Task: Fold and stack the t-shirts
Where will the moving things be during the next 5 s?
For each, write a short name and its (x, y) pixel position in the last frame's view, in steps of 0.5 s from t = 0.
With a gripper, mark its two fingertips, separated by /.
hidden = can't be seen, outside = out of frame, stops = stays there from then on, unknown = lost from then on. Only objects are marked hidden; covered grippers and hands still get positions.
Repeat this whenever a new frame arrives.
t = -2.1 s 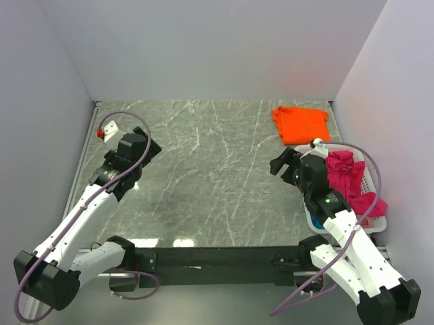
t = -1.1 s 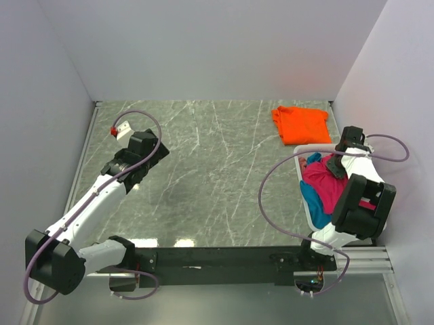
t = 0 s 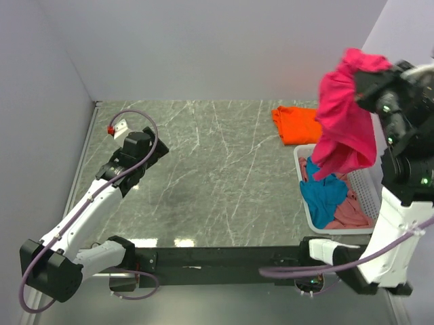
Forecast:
crimson t-shirt: (349, 115) (284, 133) (227, 157) (203, 167) (202, 167) (201, 167) (201, 161) (194, 135) (199, 155) (191, 172) (189, 180)
robot's left gripper: (145, 159)/(163, 144) (140, 168)/(157, 151) (146, 177)/(163, 161) (167, 175)/(177, 167) (172, 169)/(172, 169) (167, 166)/(167, 166) (153, 143)/(153, 143) (89, 101)/(89, 101) (58, 92)/(58, 92) (125, 105)/(131, 99) (125, 131)/(142, 117)
robot's right gripper: (355, 70)/(355, 70) (217, 104)/(218, 104) (246, 161)/(261, 162) (239, 166)/(254, 167) (233, 168)/(247, 169) (230, 169)/(230, 169) (243, 140)/(243, 140) (294, 95)/(294, 95) (332, 88)/(332, 88) (249, 96)/(252, 95) (224, 134)/(241, 133)

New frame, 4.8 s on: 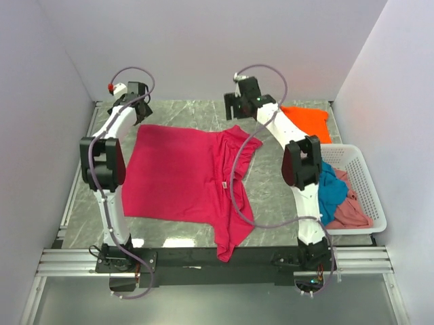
crimson t-shirt: (190, 180) (188, 179) (189, 178) (194, 169) (195, 163) (194, 162) (194, 162) (199, 160) stops
robot's left gripper: (126, 127)/(142, 114) (135, 150)/(151, 136) (141, 151)/(157, 139) (139, 145)/(154, 132) (141, 137)/(156, 125) (127, 171)/(139, 151) (125, 198)/(135, 178) (121, 203)/(129, 183) (125, 197)/(127, 192) (127, 193)/(127, 193) (126, 193)/(126, 193)
robot's right gripper: (226, 117)/(242, 114) (222, 155)/(239, 157) (229, 151)/(245, 154) (234, 128)/(249, 130) (244, 110)/(259, 112) (226, 156)/(245, 155) (237, 190)/(256, 192) (245, 181)/(264, 183) (241, 184)/(260, 184) (233, 221)/(250, 212) (236, 232)/(250, 224)

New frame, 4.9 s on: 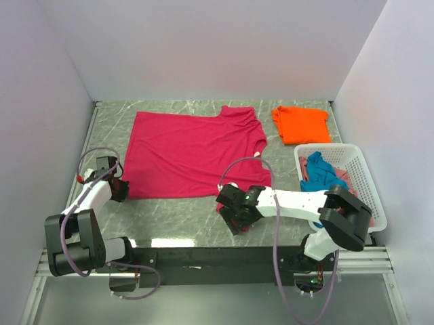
crimson t-shirt: (199, 160) (202, 150) (205, 140) (201, 115) (208, 135) (200, 173) (196, 177) (197, 168) (197, 148) (195, 130) (195, 133)
robot's left gripper: (126, 193)/(126, 193) (126, 189)/(126, 189) (122, 145)/(122, 145) (102, 90)/(102, 90) (36, 70)/(36, 70) (118, 94)/(118, 94) (145, 112)/(145, 112) (140, 110)/(140, 110) (122, 96)/(122, 96) (65, 71)/(65, 71) (87, 43)/(87, 43)
robot's right gripper: (235, 232)/(250, 222) (245, 224)/(245, 224) (258, 148)/(258, 148) (290, 88)/(290, 88) (372, 90)/(372, 90) (294, 93)/(294, 93) (253, 108)/(253, 108) (252, 112)/(252, 112) (264, 103)/(264, 103) (315, 92)/(315, 92) (316, 60)/(316, 60)

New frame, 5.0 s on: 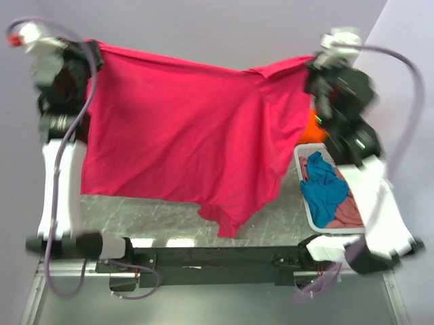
crimson t-shirt: (195, 133) (201, 69) (202, 113) (203, 144) (201, 157) (200, 165) (202, 162) (200, 156) (199, 153) stops
robot's left gripper: (92, 43)/(92, 43) (96, 23)/(96, 23) (125, 119)/(125, 119) (133, 169)/(133, 169) (123, 193)/(123, 193) (121, 202)/(121, 202) (123, 188)/(123, 188) (125, 173)/(125, 173) (126, 165)/(126, 165) (124, 170)/(128, 159) (122, 165)/(130, 144)
robot's right gripper: (313, 58)/(313, 58) (308, 19)/(308, 19) (275, 124)/(275, 124) (261, 186)/(261, 186) (257, 216)/(257, 216) (257, 229)/(257, 229) (259, 195)/(259, 195) (260, 169)/(260, 169) (256, 156)/(256, 156) (247, 142)/(257, 140) (228, 155)/(246, 155)

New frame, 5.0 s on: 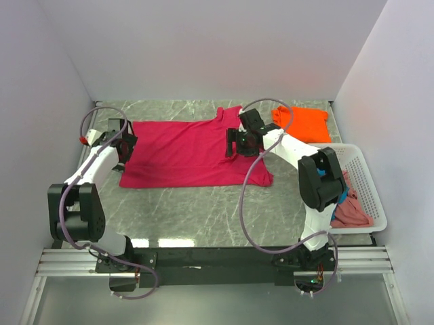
crimson t-shirt: (198, 152) (198, 152) (198, 152) (198, 152) (200, 171) (201, 180) stops
robot's left gripper: (123, 165)/(131, 144) (124, 169)/(133, 148) (135, 165)/(147, 147) (139, 175)/(151, 158) (137, 200)/(149, 181) (130, 199)/(142, 179) (122, 160)/(132, 141) (127, 153)/(134, 142) (129, 153)/(133, 148) (131, 151)/(131, 151) (132, 151)/(132, 151)
robot's right gripper: (226, 156)/(244, 156) (207, 142)/(224, 144) (231, 163)/(250, 166) (245, 176)/(264, 180) (252, 196)/(271, 203) (255, 193)/(275, 200) (243, 139)/(263, 143) (242, 136)/(262, 138) (247, 139)/(267, 141) (239, 115)/(258, 115) (234, 127)/(250, 126)

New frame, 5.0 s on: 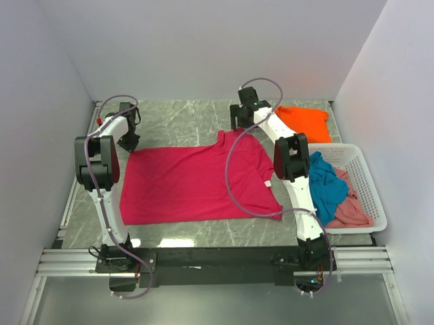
crimson t-shirt: (201, 182) (201, 182) (201, 182) (201, 183) (200, 188) (200, 192) stops
robot's left gripper: (132, 151)/(132, 151) (132, 151)/(132, 151) (133, 153)/(133, 153) (133, 152)/(133, 152) (132, 161)/(132, 161) (126, 164)/(126, 164) (124, 172)/(124, 172) (115, 185)/(125, 165) (130, 178)/(141, 159) (132, 181)/(144, 163) (131, 180)/(143, 162)
robot's right gripper: (234, 128)/(250, 126) (238, 127)/(243, 127) (243, 131)/(243, 131) (246, 138)/(246, 138) (254, 150)/(254, 150) (260, 163)/(260, 163) (259, 174)/(259, 174) (246, 190)/(263, 189) (219, 171)/(237, 170) (219, 204)/(237, 200) (222, 185)/(242, 183)

